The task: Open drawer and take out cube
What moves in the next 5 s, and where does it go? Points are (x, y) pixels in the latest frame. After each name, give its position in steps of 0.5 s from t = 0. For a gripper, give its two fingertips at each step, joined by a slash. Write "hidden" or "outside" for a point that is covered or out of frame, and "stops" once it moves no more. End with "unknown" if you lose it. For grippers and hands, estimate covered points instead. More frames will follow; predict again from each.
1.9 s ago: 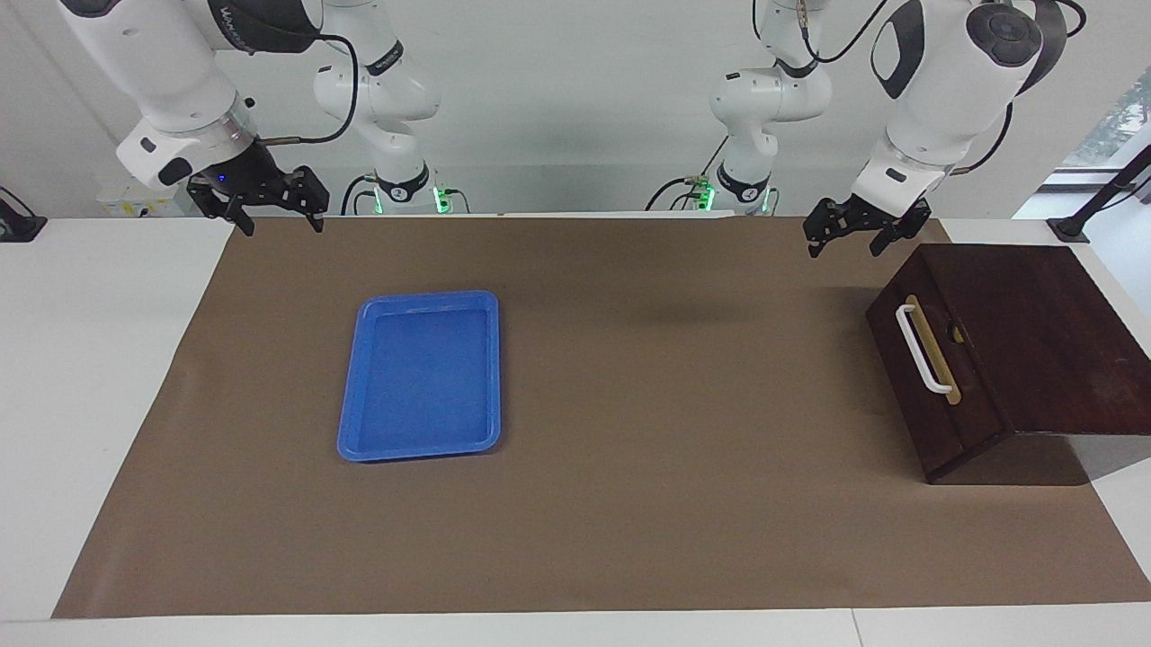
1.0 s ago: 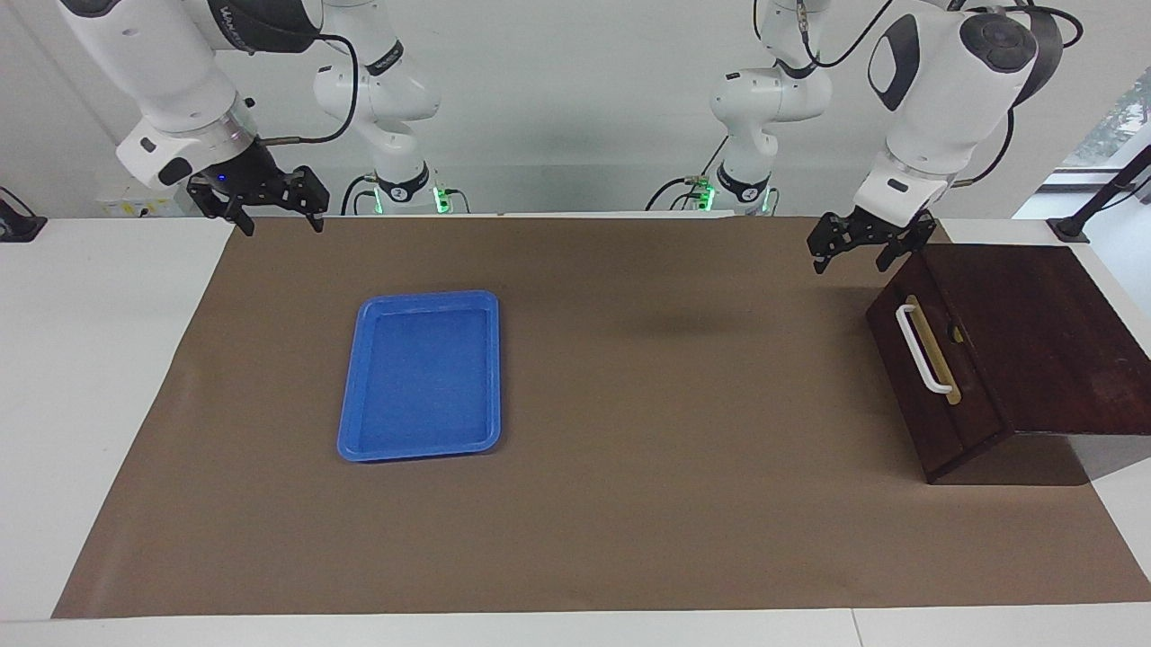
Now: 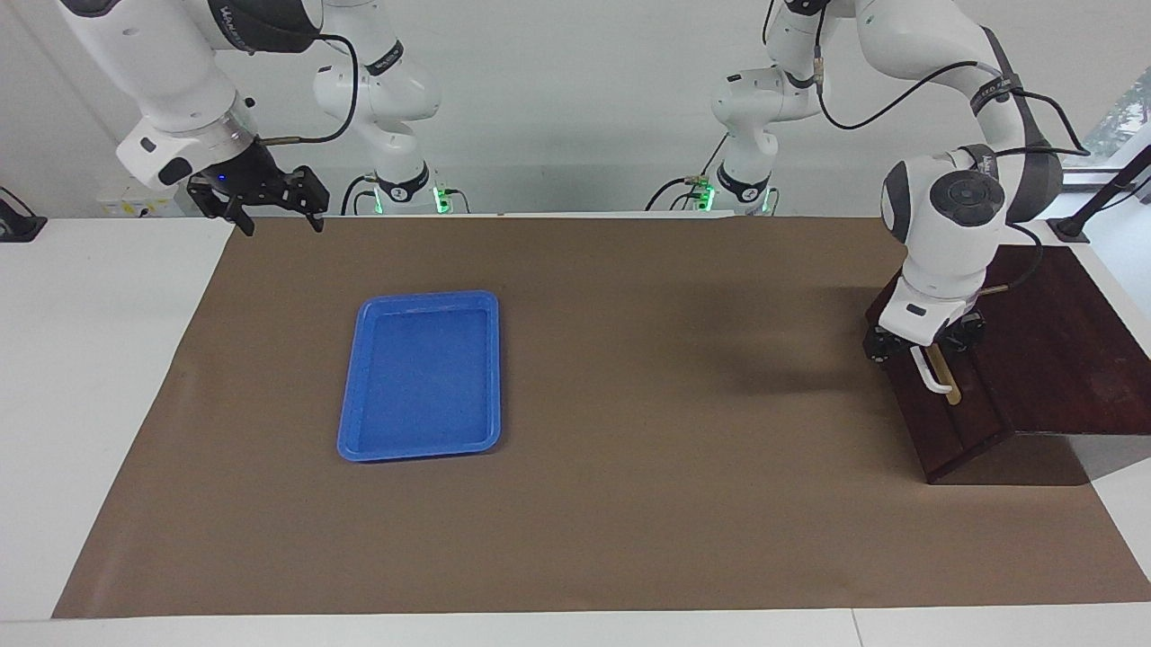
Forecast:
wooden drawer with white handle: (1004, 358) (1002, 358) (985, 358) (954, 358) (940, 358) stops
robot's left gripper: (887, 366)/(947, 357) (875, 368)/(933, 361) (849, 364)/(906, 360) (810, 361)/(867, 362) (797, 358)/(854, 360) (790, 337)/(849, 338) (812, 284)/(875, 281) (888, 282)/(930, 254) (914, 297)/(923, 254) (921, 324)/(910, 277) (930, 337)/(915, 292)

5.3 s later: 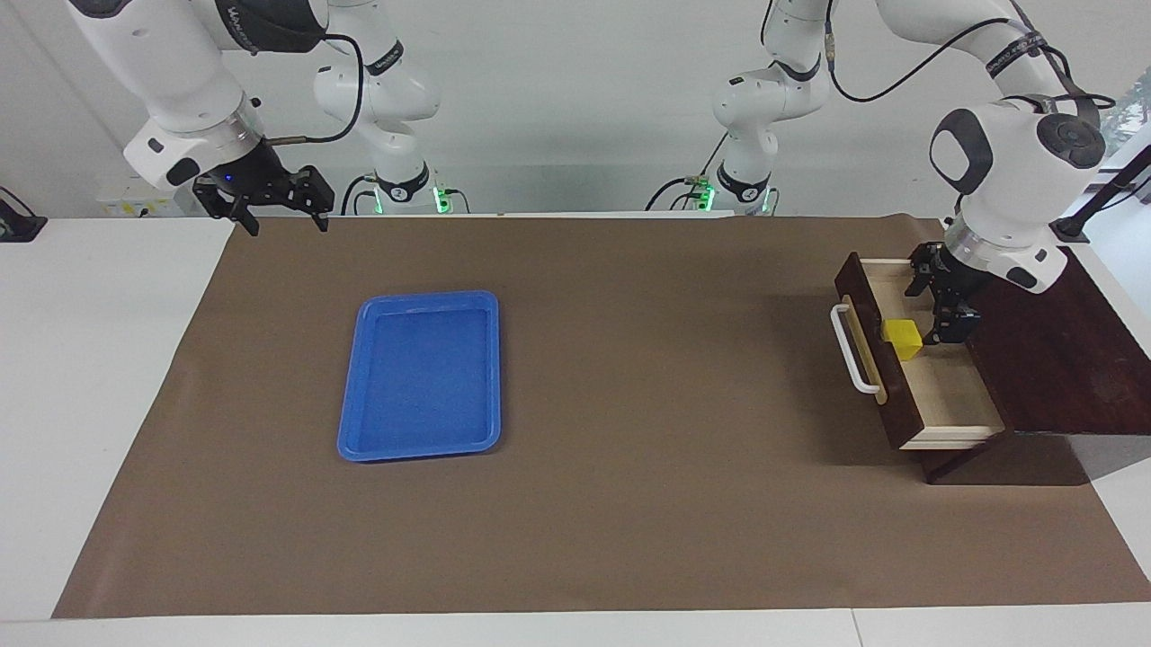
yellow cube: (901, 338) (901, 338) (901, 334) (899, 328) (903, 323) (865, 296) (747, 293) (681, 305) (671, 316) stops
robot's left gripper: (931, 341)/(913, 297) (920, 345)/(903, 301) (916, 347)/(898, 304) (910, 342)/(900, 317) (924, 334)/(913, 307) (902, 303)/(891, 274) (769, 305)/(758, 278) (688, 317)/(680, 290) (689, 330)/(680, 303) stops
robot's right gripper: (258, 230)/(322, 226) (259, 230)/(324, 226) (259, 229)/(324, 225) (259, 229)/(324, 225) (259, 229)/(324, 225) (260, 228)/(324, 226) (280, 227)/(338, 232) (373, 239)/(407, 264) (491, 276)/(508, 317) (570, 289)/(583, 333) (630, 307)/(641, 353)

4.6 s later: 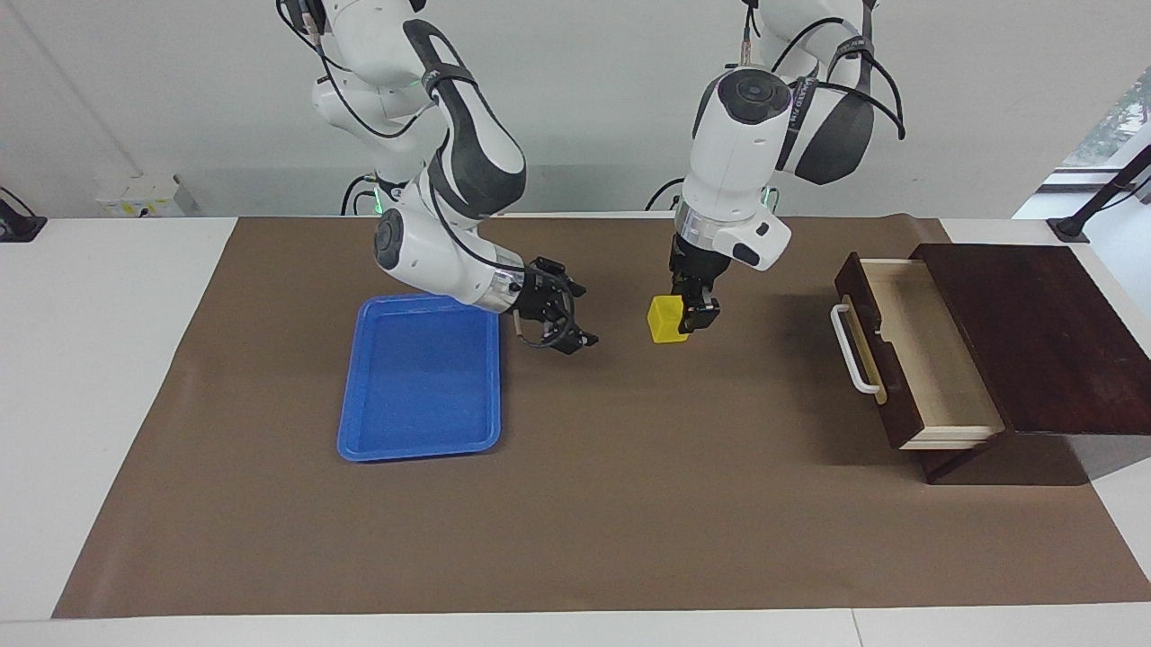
yellow cube: (669, 318) (666, 317) (663, 315) (660, 309) (658, 306) (663, 307) (659, 308) (644, 317) (611, 334) (535, 358) (472, 368)
robot's left gripper: (687, 331)/(678, 304) (683, 331)/(675, 304) (682, 330)/(674, 304) (675, 322)/(668, 295) (674, 318)/(668, 291) (680, 322)/(672, 295) (676, 322)/(669, 295) (673, 323)/(664, 293) (683, 322)/(670, 275) (696, 330)/(690, 283) (751, 344)/(749, 299)
robot's right gripper: (583, 295)/(594, 340) (631, 307)/(642, 353) (643, 299)/(656, 344) (646, 295)/(661, 340) (648, 297)/(662, 340) (654, 302)/(663, 330) (651, 303)/(659, 330) (642, 304)/(650, 332) (617, 320)/(623, 350) (521, 351)/(521, 384) (470, 362)/(469, 394)

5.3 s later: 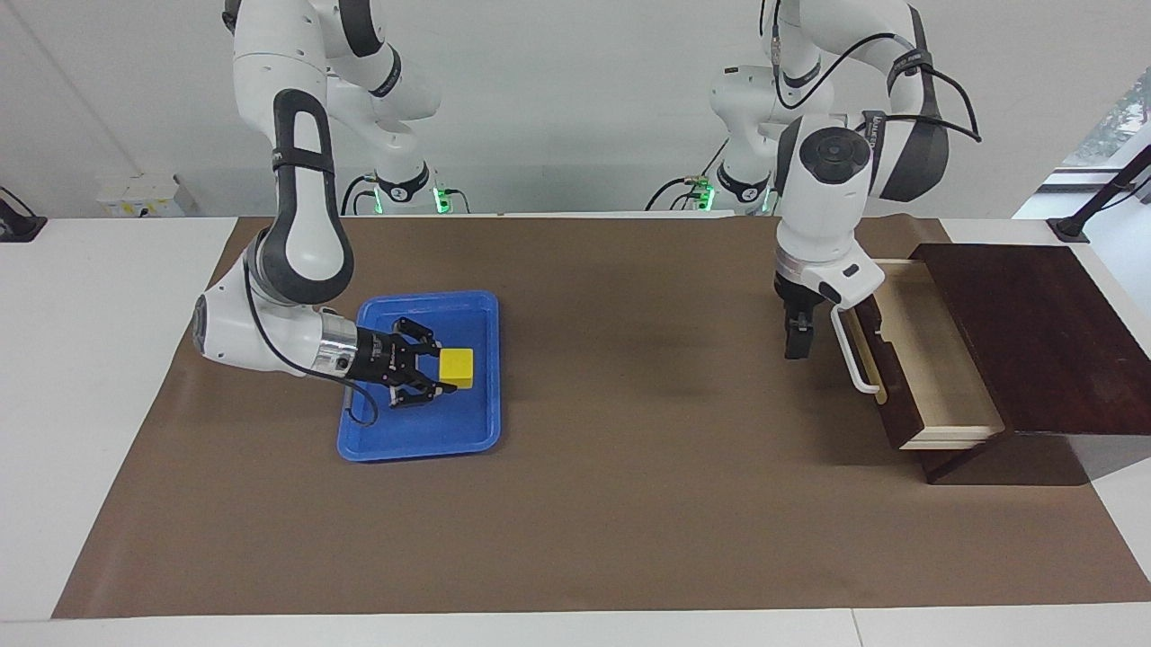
wooden drawer with white handle: (932, 358) (932, 358) (945, 358) (966, 358) (968, 358) (968, 358) (978, 358) (1002, 358) stops
yellow cube: (455, 368) (452, 350) (449, 341) (448, 336) (453, 325) (460, 322) stops
robot's left gripper: (793, 356)/(790, 310) (859, 372)/(860, 327) (904, 373)/(907, 329) (927, 369)/(931, 325) (915, 353)/(917, 306) (901, 359)/(891, 312) (927, 362)/(914, 317) (942, 363)/(929, 318) (879, 354)/(879, 309) (832, 290)/(860, 257) (854, 262)/(909, 251)
robot's right gripper: (454, 358)/(455, 388) (447, 342)/(450, 368) (447, 333)/(451, 358) (445, 329)/(449, 354) (450, 318)/(455, 342) (457, 316)/(461, 339) (456, 311)/(463, 342) (450, 315)/(456, 355) (405, 309)/(422, 345) (339, 303)/(380, 324) (276, 272)/(332, 278)

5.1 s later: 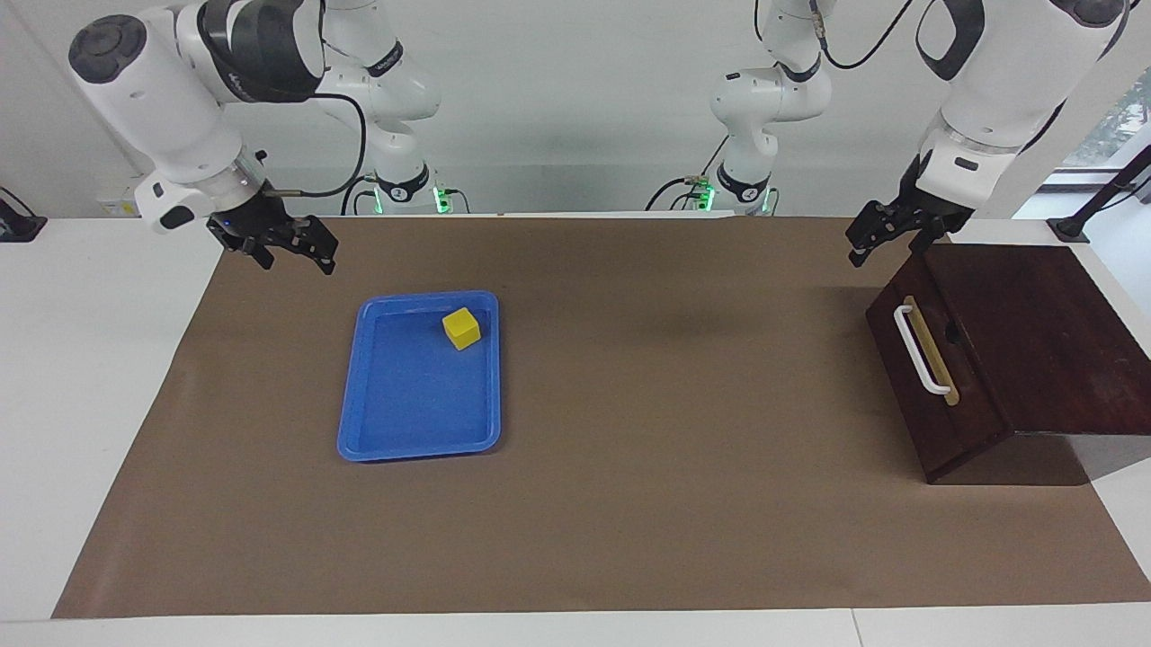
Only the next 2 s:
robot's right gripper: (272, 264)/(328, 269) (261, 216)/(325, 218) stops

